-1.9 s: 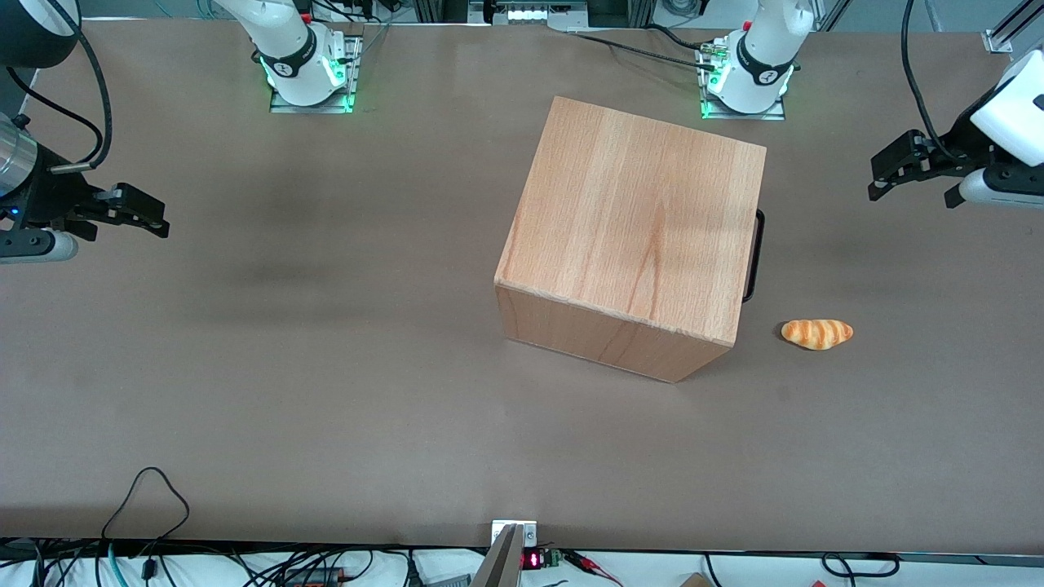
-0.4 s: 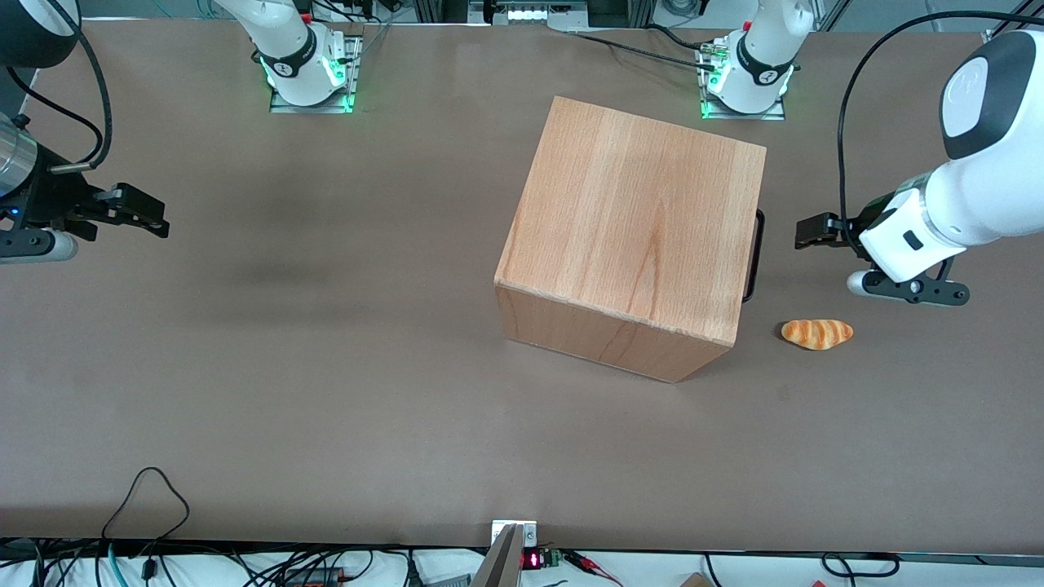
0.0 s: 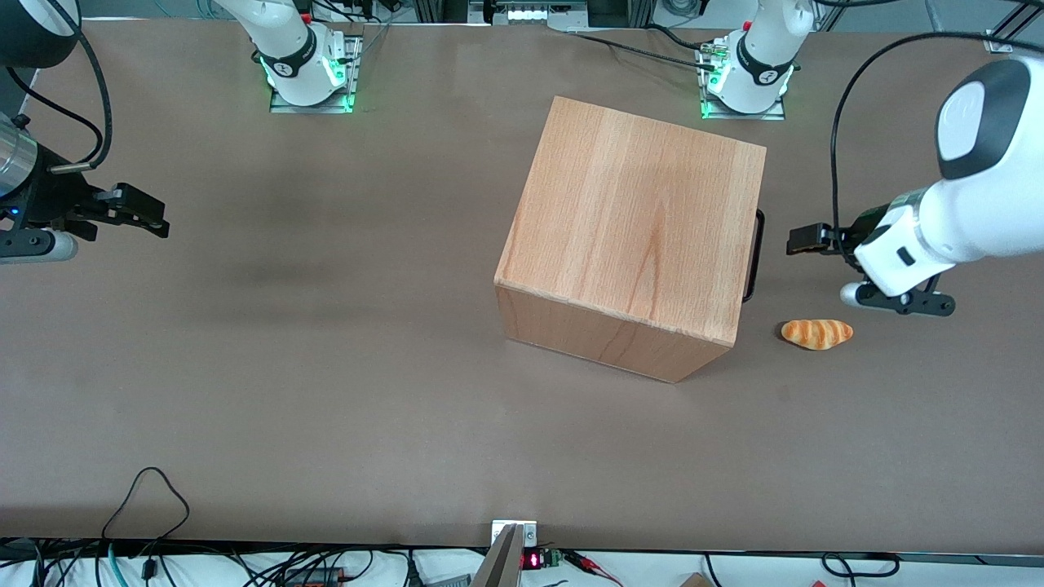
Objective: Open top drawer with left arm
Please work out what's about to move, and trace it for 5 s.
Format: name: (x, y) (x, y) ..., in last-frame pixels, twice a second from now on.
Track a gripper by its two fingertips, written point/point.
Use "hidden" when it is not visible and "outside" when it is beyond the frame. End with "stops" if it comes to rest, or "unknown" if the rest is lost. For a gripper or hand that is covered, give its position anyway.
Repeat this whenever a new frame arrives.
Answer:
wooden top drawer with black handle: (656, 254) (656, 254) (656, 254) (656, 254) (656, 254) (656, 254) (656, 254) (656, 254) (659, 255) (677, 259) (697, 263)
gripper: (790, 249)/(843, 257) (783, 257)/(834, 267) (763, 261)/(808, 273) (757, 261)/(802, 274) (753, 260)/(798, 273) (747, 258)/(791, 272) (746, 258)/(790, 272) (742, 261)/(784, 274) (740, 266)/(782, 278) (753, 270)/(795, 281) (783, 278)/(826, 286)

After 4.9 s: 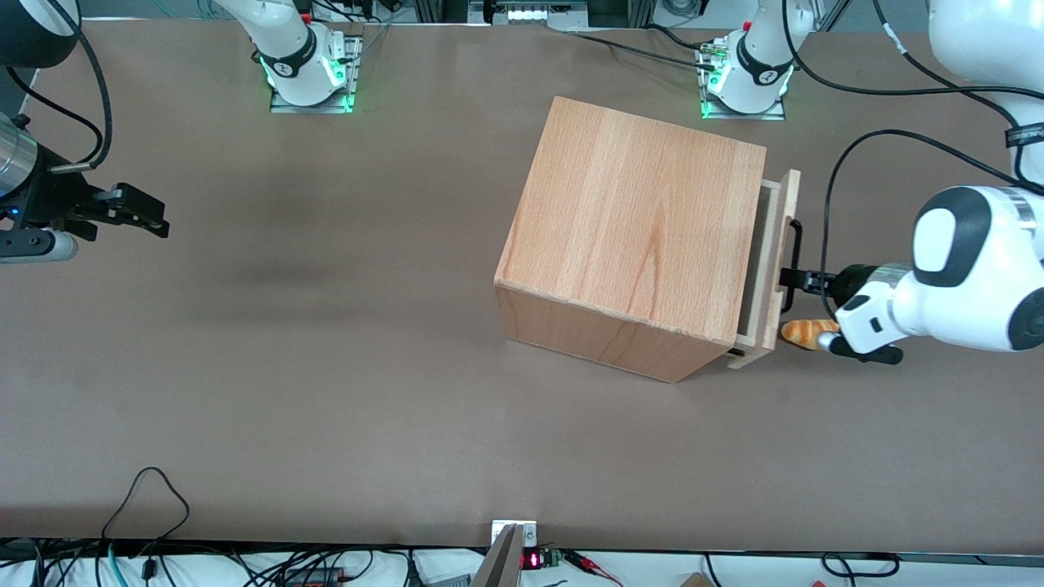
wooden top drawer with black handle: (692, 263) (727, 269) (751, 275) (769, 278) (777, 280) (784, 282) (795, 284) (809, 287) (819, 289) stops
gripper: (777, 276)/(820, 285) (812, 289)/(855, 294) (838, 294)/(879, 295) (857, 296)/(897, 300) (860, 295)/(900, 304) (868, 295)/(907, 304) (879, 298)/(918, 308) (903, 300)/(942, 308) stops

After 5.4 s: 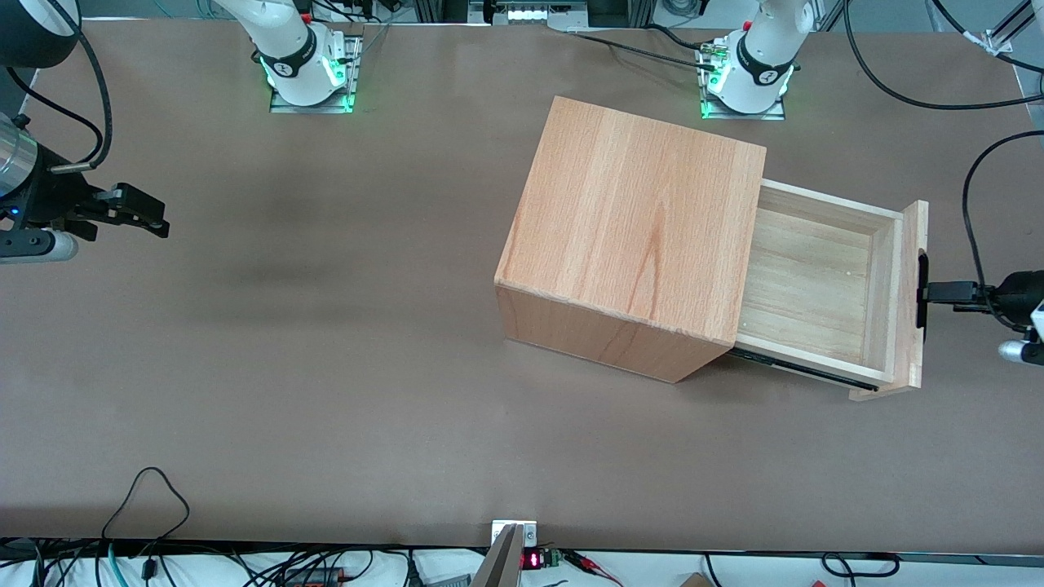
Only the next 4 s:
gripper: (912, 296)/(952, 305) (931, 293)/(972, 303) (970, 289)/(1017, 300) (964, 257)/(1021, 269) (894, 217)/(958, 226) (888, 203)/(955, 210) (865, 189)/(932, 194) stops

